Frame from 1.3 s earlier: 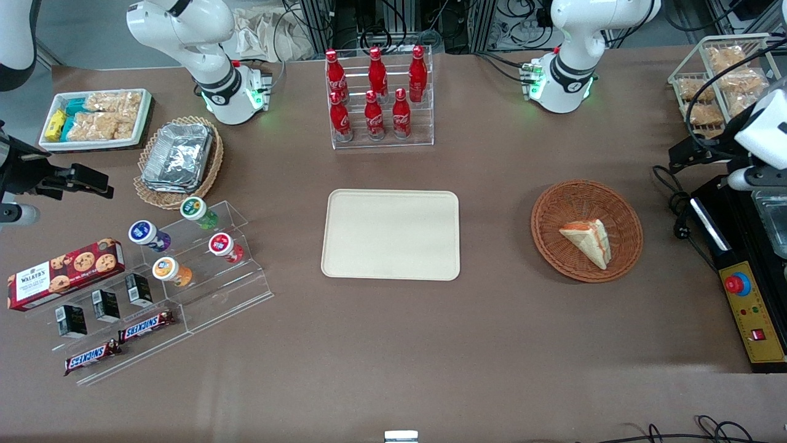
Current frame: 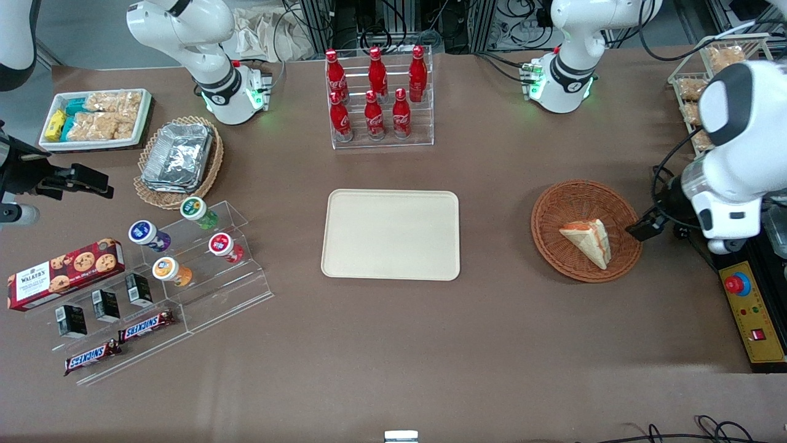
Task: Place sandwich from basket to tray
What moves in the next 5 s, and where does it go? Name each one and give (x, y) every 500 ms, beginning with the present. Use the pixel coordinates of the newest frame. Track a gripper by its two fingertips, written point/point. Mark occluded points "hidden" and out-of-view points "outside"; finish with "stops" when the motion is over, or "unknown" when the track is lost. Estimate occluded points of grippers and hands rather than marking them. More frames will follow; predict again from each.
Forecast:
triangular sandwich: (588, 241) (588, 241) (588, 241) (588, 241) (588, 241) (591, 244) (610, 235) (587, 214) (512, 221) (462, 243) (446, 255)
gripper: (631, 233)/(655, 203) (601, 242)/(616, 213) (593, 240)/(607, 213) (588, 243)/(602, 216) (582, 244)/(595, 220) (584, 242)/(590, 231) (601, 234)/(606, 227) (597, 198)/(606, 193) (499, 186)/(509, 183) (450, 222)/(459, 220) (440, 234)/(448, 232)

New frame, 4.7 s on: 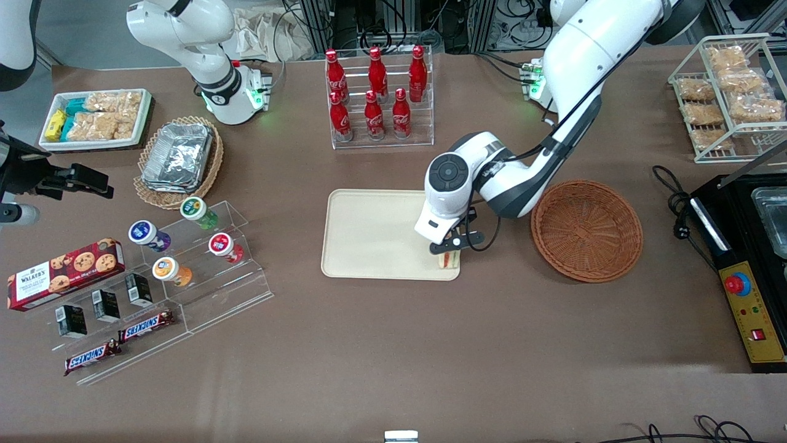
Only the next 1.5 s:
gripper: (444, 230)/(452, 228) (438, 236)/(453, 233) (429, 241)/(460, 233) (468, 230)/(505, 214)

